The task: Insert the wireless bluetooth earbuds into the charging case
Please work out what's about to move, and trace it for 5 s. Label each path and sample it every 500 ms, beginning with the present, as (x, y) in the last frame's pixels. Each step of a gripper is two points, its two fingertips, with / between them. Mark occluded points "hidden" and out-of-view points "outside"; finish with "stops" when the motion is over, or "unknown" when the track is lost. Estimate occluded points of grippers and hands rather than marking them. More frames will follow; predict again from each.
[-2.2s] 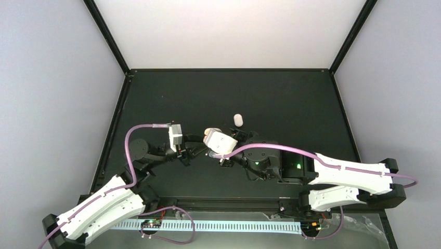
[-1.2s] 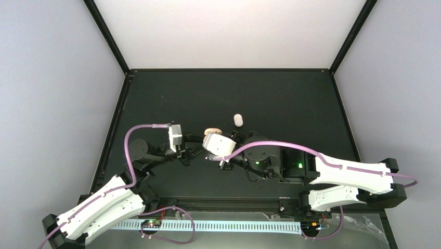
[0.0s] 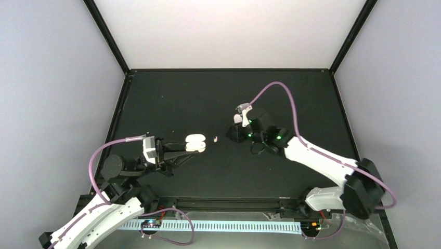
white earbud charging case: (196, 143) (191, 147) (186, 151) (185, 153) (186, 152) (187, 152) (189, 152) stops
left gripper: (198, 146)/(199, 151) (193, 150)/(194, 156) (188, 155)/(190, 160) (187, 155)/(188, 161) (188, 155)/(189, 161) (189, 155)/(190, 161) (191, 155)/(192, 160) stops
right gripper: (227, 133)/(226, 136) (223, 134)/(221, 139) (218, 134)/(216, 142) (220, 120)/(217, 126) (222, 125)/(218, 131) (222, 133)/(219, 139) (214, 133)/(212, 139) (207, 127)/(205, 133) (208, 131)/(206, 138) (210, 138)/(209, 144) (210, 141)/(211, 147)

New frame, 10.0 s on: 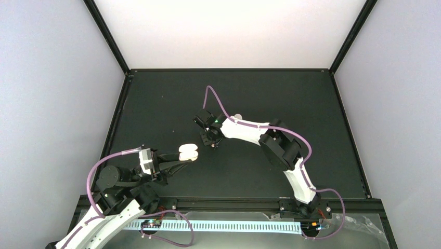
white earbud charging case: (188, 153) (188, 153) (188, 153) (188, 149) (192, 135) (205, 123) (211, 123) (216, 125) stops
white wireless earbud: (213, 145) (213, 145) hidden (214, 105) (230, 103) (244, 105) (236, 110) (231, 114) (228, 117) stops
left gripper: (190, 155)/(192, 161) (190, 155)/(192, 161) (190, 155)/(192, 161) (190, 152)/(192, 157) (195, 138)/(196, 144) (207, 126)/(208, 132) (213, 127)/(214, 132) (218, 128)/(219, 134) stops
right gripper: (209, 145)/(216, 147) (211, 145)/(214, 146) (212, 141)/(214, 143) (214, 121)/(214, 123) (232, 102)/(230, 106) (246, 103)/(244, 107) (238, 107)/(237, 112) (233, 111)/(231, 116) (231, 113)/(229, 118) stops

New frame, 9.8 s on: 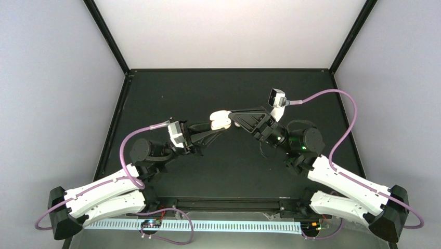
white wireless earbud: (228, 115) (227, 116) (228, 115) (229, 115) (226, 117) (225, 121) (227, 123) stops
right gripper: (230, 111)/(229, 116) (230, 113)/(229, 118) (230, 113)/(230, 118) (231, 113)/(232, 119) (251, 107)/(247, 117) (258, 106)/(247, 119) (249, 108)/(235, 122) (246, 106)/(233, 121) stops

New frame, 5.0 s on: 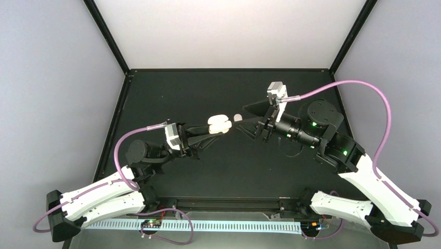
right gripper: (243, 107)/(232, 123) (240, 109)/(231, 126) (250, 106)/(238, 123) (243, 108)/(232, 122) (240, 107)/(229, 123) (238, 107)/(228, 123) (237, 107)/(227, 123) (235, 107)/(225, 123) stops

